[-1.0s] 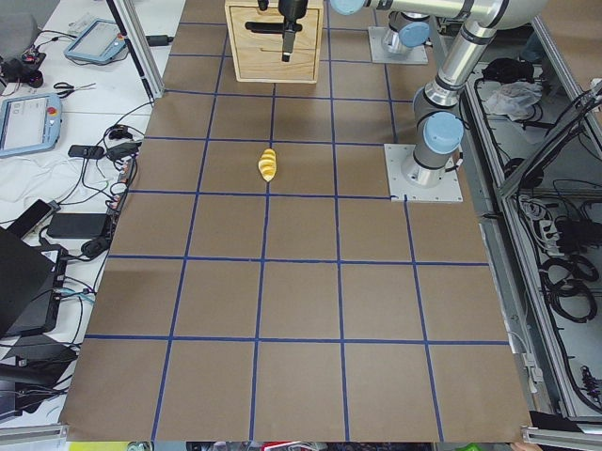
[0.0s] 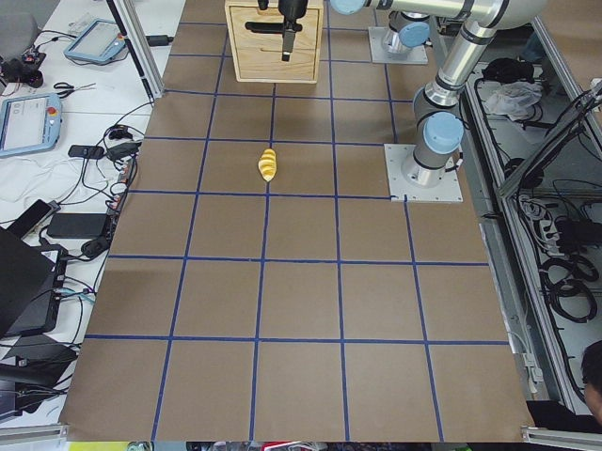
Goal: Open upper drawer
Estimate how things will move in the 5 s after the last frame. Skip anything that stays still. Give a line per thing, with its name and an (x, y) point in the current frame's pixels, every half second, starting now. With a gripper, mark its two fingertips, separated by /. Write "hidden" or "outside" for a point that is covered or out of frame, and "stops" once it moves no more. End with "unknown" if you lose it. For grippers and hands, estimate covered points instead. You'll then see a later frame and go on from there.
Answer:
wooden drawer with black handle: (274, 27) (274, 27) (274, 27) (274, 27) (274, 27) (273, 30) (273, 38) (272, 45) (272, 50) stops
robot gripper: (286, 61)/(286, 55) (285, 60)/(285, 55) (279, 55)/(279, 50) (273, 50)/(273, 45) (269, 52)/(269, 46) (266, 59)/(266, 53) (264, 71)/(264, 65) (261, 84)/(261, 77) (270, 81)/(270, 75) (285, 70)/(285, 63) (287, 65)/(287, 59)

